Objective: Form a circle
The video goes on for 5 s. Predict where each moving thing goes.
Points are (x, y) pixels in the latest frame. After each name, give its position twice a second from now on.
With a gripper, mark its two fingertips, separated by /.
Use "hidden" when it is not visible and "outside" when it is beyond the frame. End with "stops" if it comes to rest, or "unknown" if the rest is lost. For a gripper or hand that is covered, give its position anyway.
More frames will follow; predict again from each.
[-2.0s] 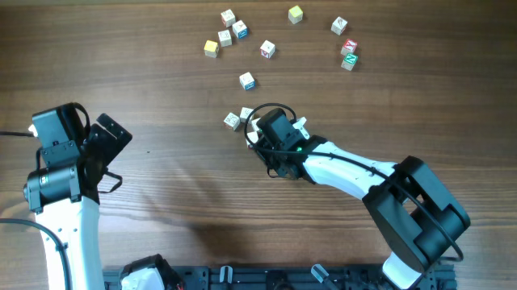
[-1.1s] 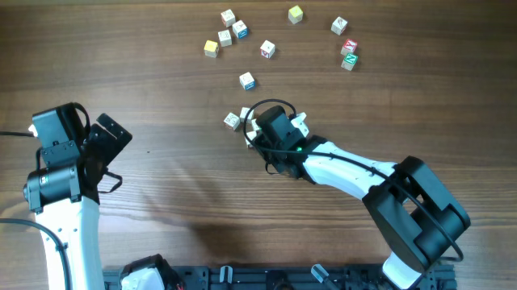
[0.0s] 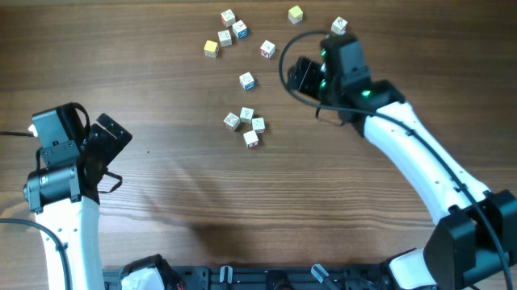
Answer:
red letter block: hidden hidden (349, 48) (349, 48) (348, 48) (296, 58) (258, 95) (227, 139) (223, 142) (225, 139) (225, 139)
robot's right gripper: (290, 68)/(320, 80) (288, 28)/(324, 36) (339, 36)/(369, 47) (342, 40)/(360, 50) (345, 41)/(353, 45) (304, 31)/(313, 35) (213, 119)/(223, 117) (211, 143)/(220, 140) (215, 137)/(229, 132) (205, 113)/(211, 111) (210, 123)/(210, 122)

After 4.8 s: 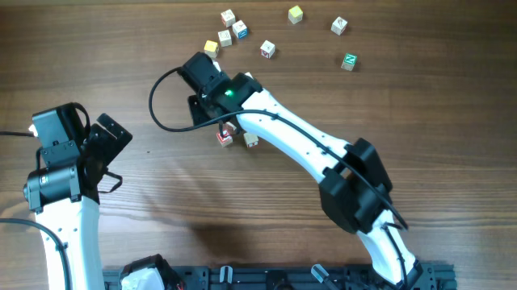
robot's right gripper: (205, 111)/(205, 111) (215, 128)/(215, 128) (219, 132)/(219, 132) (217, 132)/(217, 132) (216, 141)/(216, 141) (216, 147)/(217, 147) (224, 151)/(224, 151) (228, 151)/(228, 151) (230, 146)/(230, 146) (237, 150)/(237, 150) (238, 149)/(239, 149)

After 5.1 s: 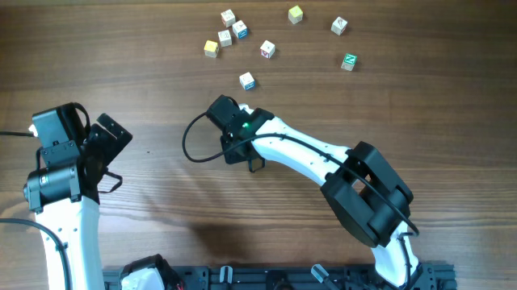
robot's right gripper: (240, 151)/(241, 150) (239, 149)/(239, 149) (239, 146)/(240, 146) (242, 149)/(242, 149) (233, 126)/(233, 126) (240, 124)/(241, 124) (240, 125)/(240, 125) (240, 126)/(240, 126) (238, 127)/(238, 127) (241, 128)/(241, 128) (252, 134)/(252, 134)

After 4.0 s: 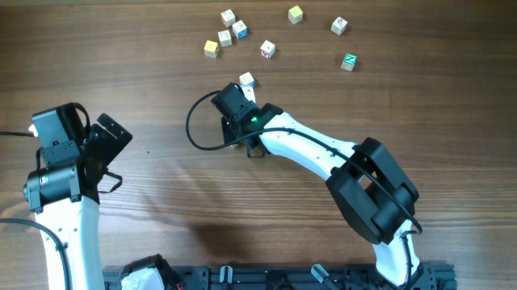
robot's right gripper: (238, 128)/(238, 128) (241, 127)/(241, 127) (252, 135)/(253, 135) (222, 141)/(222, 141) (216, 147)/(216, 147) (222, 144)/(222, 144) (224, 144)/(224, 144) (229, 142)/(229, 142) (231, 148)/(231, 148) (240, 139)/(240, 138) (244, 128)/(244, 128)

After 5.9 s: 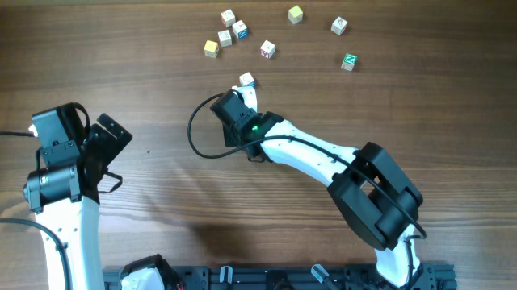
robot's right gripper: (240, 126)/(241, 126) (240, 126)/(241, 126) (240, 126)/(241, 126) (241, 127)/(241, 127) (239, 126)/(240, 126) (238, 127)/(238, 127) (240, 128)/(240, 128) (241, 121)/(241, 121) (232, 136)/(233, 136) (222, 145)/(222, 145) (224, 153)/(224, 153)

